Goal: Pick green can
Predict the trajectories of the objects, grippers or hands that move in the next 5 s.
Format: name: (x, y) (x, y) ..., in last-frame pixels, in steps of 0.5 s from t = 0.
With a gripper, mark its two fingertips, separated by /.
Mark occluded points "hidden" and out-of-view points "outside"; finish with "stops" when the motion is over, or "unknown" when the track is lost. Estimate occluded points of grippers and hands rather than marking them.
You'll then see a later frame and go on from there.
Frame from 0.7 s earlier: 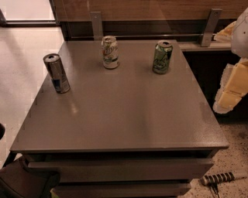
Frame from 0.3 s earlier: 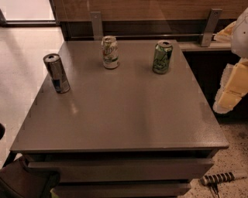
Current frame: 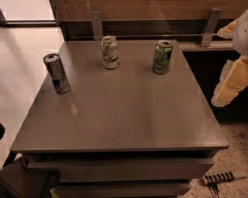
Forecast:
robot gripper: (217, 103)/(218, 34) (213, 94)/(233, 35) (204, 72)/(237, 22) (194, 53)/(233, 10) (187, 55)/(222, 15) (179, 58)/(211, 26) (171, 62)/(201, 34) (163, 67)/(191, 41) (157, 67)/(182, 44) (153, 63)/(171, 46) (152, 59)/(164, 48)

